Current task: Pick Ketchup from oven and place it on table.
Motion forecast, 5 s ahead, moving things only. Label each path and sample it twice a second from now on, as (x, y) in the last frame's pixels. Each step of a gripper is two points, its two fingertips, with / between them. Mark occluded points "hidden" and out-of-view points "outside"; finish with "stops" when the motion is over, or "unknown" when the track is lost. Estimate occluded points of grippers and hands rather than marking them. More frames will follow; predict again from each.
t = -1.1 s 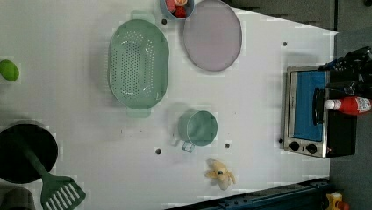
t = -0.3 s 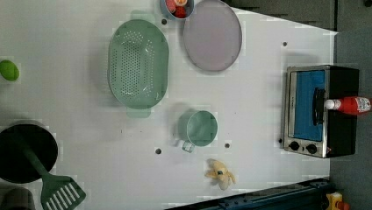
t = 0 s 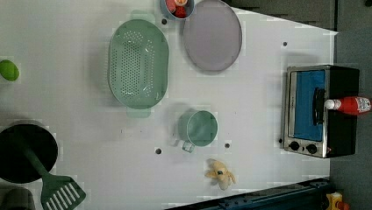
red ketchup bottle: (352, 106) (352, 106) (352, 106) (352, 106) (352, 105) (353, 105) (357, 105) (364, 109) hidden (343, 83) (283, 89)
black robot gripper: outside outside outside outside outside (357, 95)/(359, 115) (358, 93)/(360, 114) outside outside (337, 70)/(355, 91) (274, 79)/(292, 96)

